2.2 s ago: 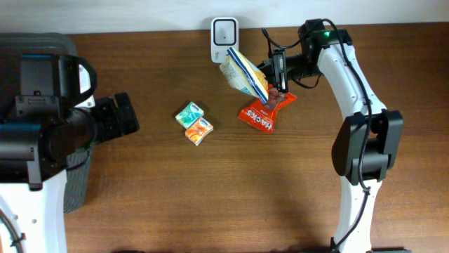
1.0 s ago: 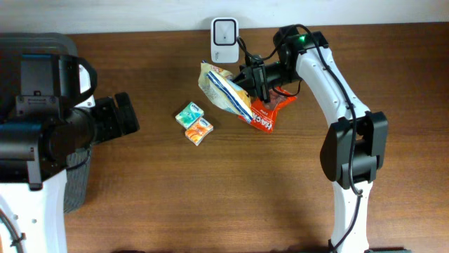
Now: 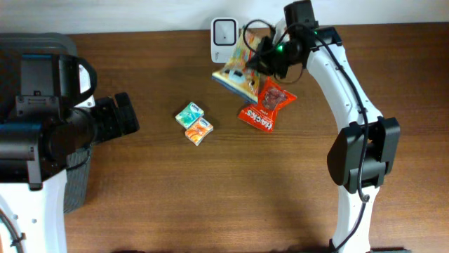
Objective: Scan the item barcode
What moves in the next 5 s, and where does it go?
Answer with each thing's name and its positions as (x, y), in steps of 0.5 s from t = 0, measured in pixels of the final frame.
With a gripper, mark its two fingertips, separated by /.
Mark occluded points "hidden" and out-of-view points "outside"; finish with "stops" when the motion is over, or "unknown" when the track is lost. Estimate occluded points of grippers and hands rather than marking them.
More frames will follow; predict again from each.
yellow snack bag: (241, 67) (234, 42) (220, 44) (305, 51) (402, 84) (433, 110) (434, 119) stops
red Hacks candy bag: (267, 105) (267, 105) (267, 105) (267, 105) (267, 105) (267, 105) (267, 105) (267, 105) (266, 106) (262, 103) (256, 93)
robot's right gripper: (249, 64)/(249, 64) (240, 40)/(240, 40) (227, 45)/(227, 45) (299, 36)/(300, 36) (435, 84)/(436, 84) outside (428, 52)/(437, 73) (279, 92)/(307, 100) (264, 108)/(288, 116) (263, 105)/(275, 109) (268, 103)/(268, 103)

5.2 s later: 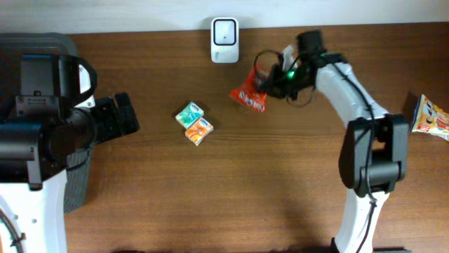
red Hacks candy bag: (253, 89) (238, 92) (221, 95) (217, 79) (217, 55) (228, 77) (228, 78) (229, 79) (237, 99) (247, 124) (263, 112)
robot's right gripper: (260, 90)/(260, 90) (241, 89)/(241, 89) (225, 106)/(225, 106) (224, 49)/(224, 49) (229, 44)/(229, 44) (229, 20)/(229, 20) (243, 50)/(260, 55) (223, 67)/(242, 68) (237, 91)/(252, 89) (238, 121)/(267, 117) (252, 126)/(255, 126)

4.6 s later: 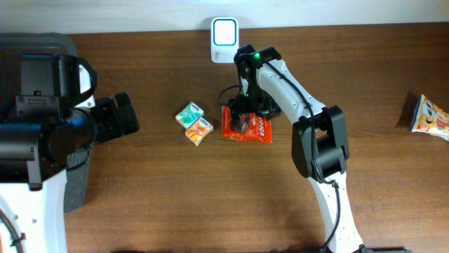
red Hacks candy bag: (247, 124) (266, 109) (350, 82) (431, 105) (433, 100) stops
orange tissue pack: (199, 131) (199, 131) (199, 131) (199, 131) (199, 131) (199, 131) (199, 131) (199, 131) (201, 126) (210, 104) (223, 84)
robot's right gripper: (238, 123)/(266, 120) (258, 123)/(258, 123) (358, 82)/(358, 82) (448, 93)/outside (395, 76)/(418, 98) (251, 91)/(279, 93) (196, 121)/(223, 129) (203, 129)/(219, 139) (208, 131)/(208, 131) (213, 110)/(213, 110) (220, 100)/(220, 100)

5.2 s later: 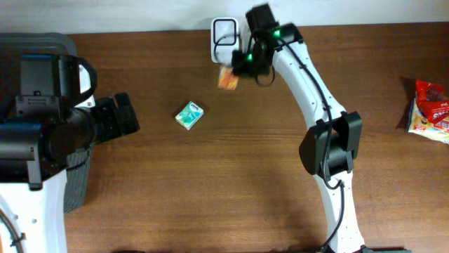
orange tissue pack: (228, 77) (248, 9) hidden hidden hidden (443, 112) hidden hidden hidden hidden hidden
robot's right gripper: (240, 67)/(240, 67) (256, 15)/(256, 14) (232, 23)/(232, 23) (240, 25)/(240, 25) (305, 14)/(305, 14) (446, 93)/(446, 93) (445, 104)/outside (300, 56)/(328, 67) (193, 104)/(214, 112) (195, 111)/(210, 119) (189, 119)/(197, 123)

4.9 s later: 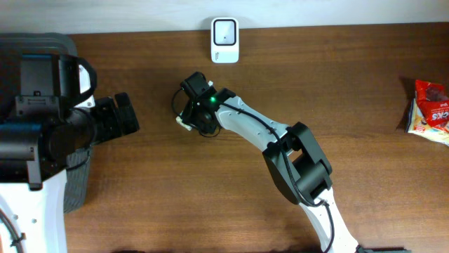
teal tissue pack: (189, 116) (189, 110) (183, 89) hidden hidden hidden hidden (438, 110) (415, 151) (414, 155) (413, 155)
robot's right gripper: (188, 119)/(197, 123) (197, 118)/(197, 118) (190, 95)/(190, 95) (237, 69)/(237, 69) (254, 23)/(255, 23) (237, 32)/(237, 32) (339, 31)/(339, 31) (448, 109)/(448, 109) outside (435, 105)/(446, 118) (365, 116)/(404, 136)

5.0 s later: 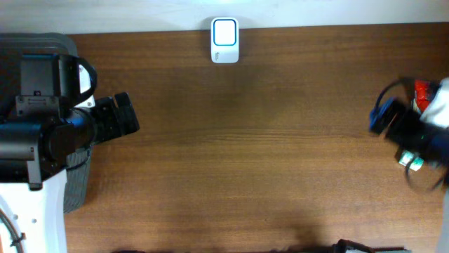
robot's right gripper: (365, 116)/(404, 136) (348, 165)/(388, 180) (340, 168)/(380, 180) (309, 157)/(344, 151) (317, 148)/(355, 144) (321, 151)/(356, 153) stops

